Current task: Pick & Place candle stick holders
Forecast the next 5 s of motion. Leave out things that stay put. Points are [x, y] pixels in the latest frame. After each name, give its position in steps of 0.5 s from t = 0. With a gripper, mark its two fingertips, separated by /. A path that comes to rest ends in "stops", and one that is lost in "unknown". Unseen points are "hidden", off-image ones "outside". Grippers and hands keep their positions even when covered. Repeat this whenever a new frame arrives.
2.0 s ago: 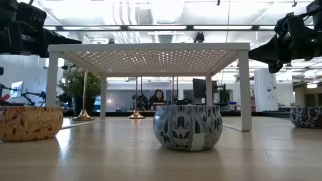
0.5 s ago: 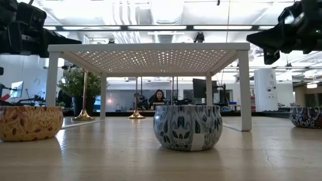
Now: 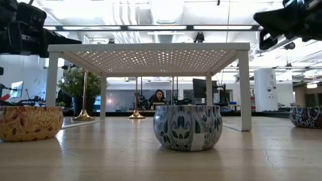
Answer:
robot's left gripper: [82, 51]/[81, 51] [82, 51]/[81, 51] [82, 47]/[82, 47] [83, 41]/[83, 40] [82, 29]/[82, 29] [83, 29]/[82, 29] [83, 30]/[82, 29] [83, 30]/[82, 29] [83, 31]/[83, 31] stops
robot's right gripper: [254, 15]/[254, 15] [230, 32]/[230, 32] [211, 38]/[211, 38] [203, 66]/[203, 66] [189, 83]/[189, 83] [183, 81]/[186, 83] [183, 85]/[185, 87] [175, 81]/[177, 83] [167, 84]/[168, 84] [174, 91]/[174, 91] [173, 90]/[175, 91]

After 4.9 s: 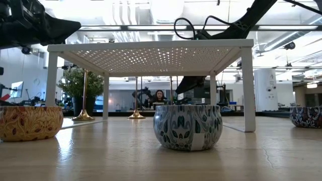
brass candlestick holder: [171, 93] [171, 91] [171, 83] [186, 47] [203, 20] [200, 21] [202, 25] [205, 29] [204, 29] stops
robot's left gripper: [83, 33]/[83, 32] [83, 33]/[83, 32] [83, 33]/[83, 32] [83, 34]/[83, 34] [83, 34]/[83, 33] [83, 34]/[83, 34] [83, 35]/[83, 35] [83, 36]/[83, 36] [83, 39]/[83, 38] stops
robot's right gripper: [175, 92]/[176, 93] [168, 82]/[171, 84] [168, 81]/[168, 81] [182, 36]/[182, 36] outside [195, 6]/[195, 6] [199, 10]/[199, 10] [204, 18]/[204, 18] [202, 18]/[202, 18] [200, 16]/[200, 20] [203, 10]/[202, 19]

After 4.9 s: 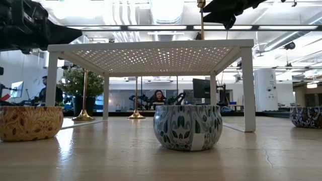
brass candlestick holder: [202, 30] [202, 30] [202, 30] [202, 30] [205, 30] [207, 30] [209, 30] stops
white perforated metal shelf: [150, 85] [150, 85] [150, 85] [150, 85] [155, 86] [160, 86] [163, 86] [166, 86] stops
robot's left gripper: [83, 40]/[83, 40] [74, 61]/[74, 61] [59, 81]/[59, 81] [70, 77]/[70, 77] [74, 80]/[74, 80] [83, 76]/[83, 76] [88, 80]/[88, 80] [97, 60]/[97, 60] [127, 51]/[127, 51] [135, 70]/[136, 70] [133, 75]/[140, 74]
robot's right gripper: [202, 11]/[201, 20] [225, 19]/[225, 27] [240, 13]/[240, 22] [240, 14]/[240, 22] [240, 15]/[240, 22] [240, 15]/[240, 22] [241, 19]/[241, 26] [243, 22]/[243, 28] [241, 23]/[241, 29] stops

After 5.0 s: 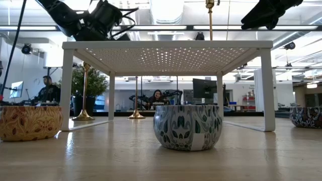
brass candlestick holder: [136, 93] [136, 93] [137, 89] [137, 76] [139, 35] [150, 8] [156, 9] [158, 19] [160, 19] [161, 21] [163, 27]
robot's left gripper: [133, 75]/[140, 74] [129, 80]/[136, 80] [135, 84]/[141, 83] [141, 69]/[142, 69] [140, 21]/[141, 21] outside outside [161, 7]/[161, 6] outside [163, 8]/[162, 8] [167, 21]/[166, 21]

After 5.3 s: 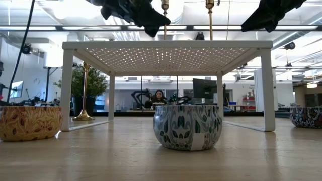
brass candlestick holder: [165, 29] [165, 30] [165, 30] [165, 30] [165, 30] [163, 28] [162, 20] [160, 10] [162, 11] [163, 5] [165, 12]
robot's left gripper: [168, 23]/[167, 22] [167, 23]/[167, 22] [168, 24]/[166, 21] [165, 20]/[163, 17] [165, 22]/[163, 19] [164, 19]/[164, 18] outside outside outside outside outside

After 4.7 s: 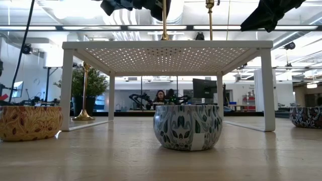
brass candlestick holder: [84, 92] [84, 92] [84, 92] [84, 92] [84, 92] [84, 92] [84, 92] [84, 91] [92, 74] [104, 46] [113, 23]
robot's left gripper: outside outside outside [119, 41]/[122, 41] [95, 46]/[99, 42] [74, 68]/[80, 67] [79, 80]/[86, 80] [88, 84]/[93, 84] [106, 52]/[106, 52] [117, 7]/[117, 6] [125, 16]/[125, 16]

